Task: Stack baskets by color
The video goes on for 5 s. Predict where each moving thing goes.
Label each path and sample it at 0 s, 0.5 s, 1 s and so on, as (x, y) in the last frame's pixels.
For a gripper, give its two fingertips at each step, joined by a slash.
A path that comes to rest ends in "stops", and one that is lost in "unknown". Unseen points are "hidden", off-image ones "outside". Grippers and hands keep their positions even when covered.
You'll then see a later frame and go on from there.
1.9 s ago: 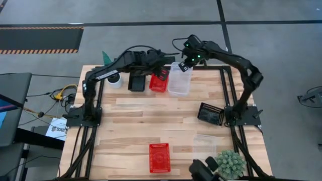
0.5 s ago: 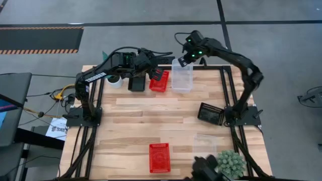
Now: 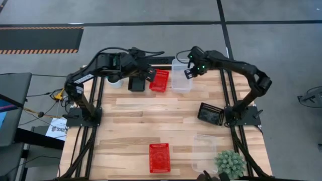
clear plastic container: (182, 76) (182, 76) (183, 77) (184, 78) (183, 79) (182, 80) (182, 81) (182, 81) (182, 82) (179, 79) (175, 77)
robot's left gripper: (145, 63)/(150, 66) (144, 63)/(149, 66) (143, 63)/(148, 66) (143, 63)/(148, 66) (143, 63)/(148, 66) (143, 62)/(148, 66) (143, 68)/(149, 71) (143, 80)/(148, 84) (142, 83)/(147, 87) stops
robot's right gripper: (192, 75)/(196, 73) (189, 79)/(193, 78) (192, 77)/(192, 77) (193, 75)/(193, 75) (192, 75)/(192, 75) (191, 77)/(191, 77) (188, 71)/(190, 70) (196, 89)/(197, 86) (188, 96)/(190, 94) (179, 96)/(180, 94) (176, 85)/(177, 83)

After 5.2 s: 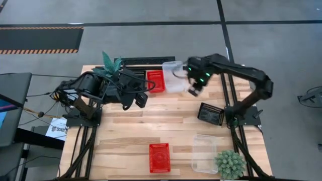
clear plastic container: (205, 154) (205, 154) (205, 154) (205, 154) (205, 154) (205, 153) (197, 144) (184, 132) (182, 129) (180, 126) (178, 125)
robot's left gripper: (141, 84)/(146, 88) (163, 103)/(167, 108) (177, 119)/(181, 124) (178, 130)/(181, 135) (168, 130)/(171, 136) (163, 135)/(166, 141) (161, 136)/(164, 143) (157, 126)/(161, 132) (160, 108)/(168, 114) (172, 103)/(181, 107) (169, 114)/(178, 117)
robot's right gripper: (194, 91)/(196, 89) (217, 118)/(220, 114) (221, 134)/(225, 128) (209, 130)/(210, 123) (203, 137)/(203, 130) (202, 140)/(202, 135) (194, 132)/(194, 132) (182, 113)/(182, 112) (187, 103)/(189, 97) (213, 97)/(215, 92) (219, 97)/(221, 92)

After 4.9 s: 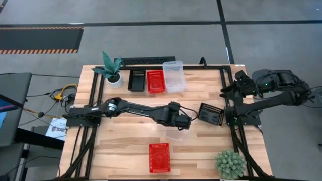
clear plastic container: (178, 125) (178, 125) (178, 125) (183, 123) (187, 121) (184, 113) (183, 111) (181, 95) (179, 75) (177, 65) (175, 68)
robot's left gripper: (172, 113)/(181, 116) (166, 115)/(174, 118) (165, 120)/(169, 122) (172, 119)/(172, 119) (175, 116)/(175, 116) (172, 108)/(172, 108) (170, 109)/(170, 109) (170, 83)/(170, 83) (170, 59)/(170, 59) (166, 67)/(166, 67) (165, 71)/(165, 71)
robot's right gripper: (219, 96)/(220, 91) (220, 98)/(220, 94) (220, 99)/(221, 94) (220, 99)/(221, 94) (221, 99)/(222, 94) (220, 94)/(222, 90) (220, 91)/(222, 87) (219, 86)/(221, 83) (219, 81)/(222, 78) stops

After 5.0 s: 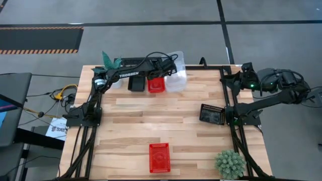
clear plastic container: (175, 68) (172, 70) (173, 71) (172, 75) stops
robot's left gripper: (165, 71)/(165, 71) (162, 72)/(162, 72) (163, 72)/(163, 72) (162, 73)/(165, 73) (160, 68)/(165, 69) (152, 78)/(157, 81) (152, 99)/(156, 104) (152, 105)/(156, 109) (153, 113)/(157, 118) (158, 123)/(162, 128) (156, 125)/(163, 132)
robot's right gripper: (219, 80)/(222, 77) (219, 80)/(222, 76) (219, 80)/(222, 76) (219, 80)/(222, 77) (215, 81)/(218, 77) (198, 87)/(200, 82) (193, 91)/(195, 86) (194, 94)/(196, 90) (196, 97)/(198, 92) (195, 99)/(197, 94) (193, 104)/(195, 99)

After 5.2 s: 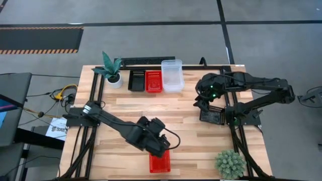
robot's left gripper: (157, 127)/(164, 134) (158, 136)/(164, 142) (158, 145)/(164, 152) (159, 144)/(165, 151) (164, 135)/(171, 141) (160, 135)/(166, 141) (155, 144)/(160, 151) (151, 147)/(158, 152) (151, 146)/(159, 149) (150, 145)/(158, 147) (147, 158)/(154, 159)

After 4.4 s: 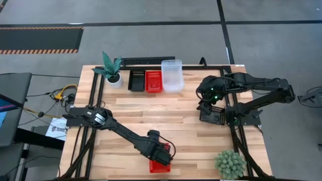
red plastic basket: (159, 158) (159, 158) (159, 157) (152, 114) (146, 74) (150, 70) (152, 75) (153, 77) (155, 80) (156, 81) (157, 82)
robot's left gripper: (151, 144)/(159, 146) (147, 156)/(155, 157) (151, 156)/(152, 156) (149, 117)/(149, 117) (139, 69)/(139, 69) (144, 69)/(144, 69) (145, 73)/(145, 73) (147, 76)/(147, 76) (148, 82)/(148, 82) (150, 83)/(152, 82) (149, 80)/(156, 80)
robot's right gripper: (197, 110)/(199, 105) (196, 110)/(198, 104) (193, 108)/(195, 104) (193, 105)/(195, 101) (190, 100)/(193, 96) (189, 98)/(193, 95) (189, 98)/(193, 94) (189, 98)/(193, 95) (189, 98)/(193, 95) (191, 98)/(195, 95) (199, 107)/(204, 103)

